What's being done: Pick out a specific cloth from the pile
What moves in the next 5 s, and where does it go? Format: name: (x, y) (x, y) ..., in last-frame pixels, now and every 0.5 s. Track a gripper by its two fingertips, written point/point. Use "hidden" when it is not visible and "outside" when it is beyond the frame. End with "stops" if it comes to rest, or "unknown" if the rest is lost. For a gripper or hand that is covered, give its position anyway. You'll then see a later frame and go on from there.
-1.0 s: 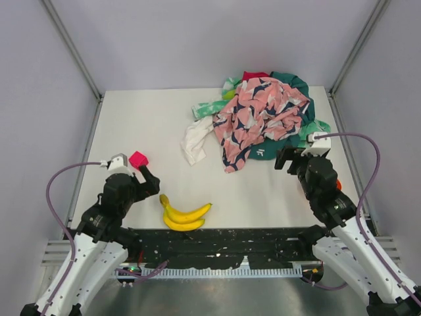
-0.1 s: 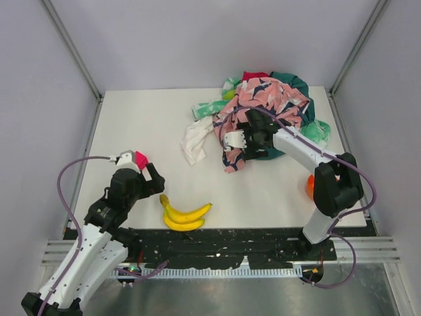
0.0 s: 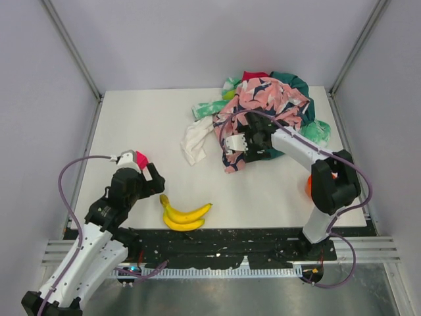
lime green cloth: (230, 95) (230, 95) (230, 95) (230, 95) (233, 94) (236, 93) (212, 81) (173, 63) (107, 85) (158, 92) (146, 107)
pink patterned cloth: (260, 118) (262, 116) (266, 108) (272, 87) (284, 83) (287, 86) (287, 89) (286, 93) (286, 93) (284, 97) (286, 97)
dark teal cloth: (283, 117) (284, 115) (288, 107) (289, 106) (288, 107) (286, 113) (285, 115) (284, 116) (284, 116) (284, 122) (284, 124)
green and white tie-dye cloth: (262, 117) (262, 117) (263, 116) (264, 118) (264, 118) (264, 118) (258, 116) (247, 113) (240, 118) stops
red cloth: (255, 78) (255, 78) (255, 76) hidden (254, 78) (254, 78) (252, 81) (250, 86) (247, 88) stops
left gripper: (149, 164)/(137, 172) (149, 161)/(136, 169) (148, 156)/(136, 165) (174, 107)/(159, 111) (208, 71)/(197, 77) (234, 84)/(226, 90) (211, 59)/(206, 64) (169, 14)/(165, 17) (117, 8)/(113, 12) (136, 45)/(132, 50) (113, 73)/(109, 76)
right gripper: (239, 128)/(244, 160) (243, 129)/(247, 156) (244, 119)/(250, 143) (260, 92)/(267, 93) (282, 87)/(289, 84) (285, 94)/(291, 90) (283, 98)/(288, 95) (280, 102)/(285, 99) (279, 103)/(284, 99) (278, 109)/(284, 104) (278, 92)/(287, 110)

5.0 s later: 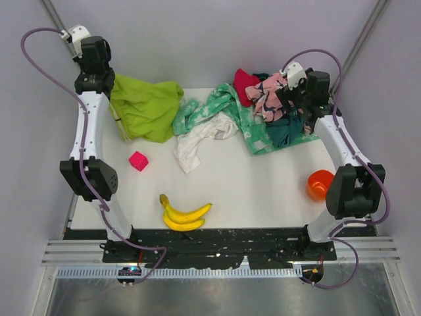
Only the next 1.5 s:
left gripper: (112, 74)/(109, 76) (124, 86)/(120, 88) (129, 114)/(120, 120) (124, 144)/(113, 154)
right gripper: (278, 92)/(287, 110) (284, 79)/(285, 102) (286, 118)/(292, 133) (287, 163)/(301, 169)

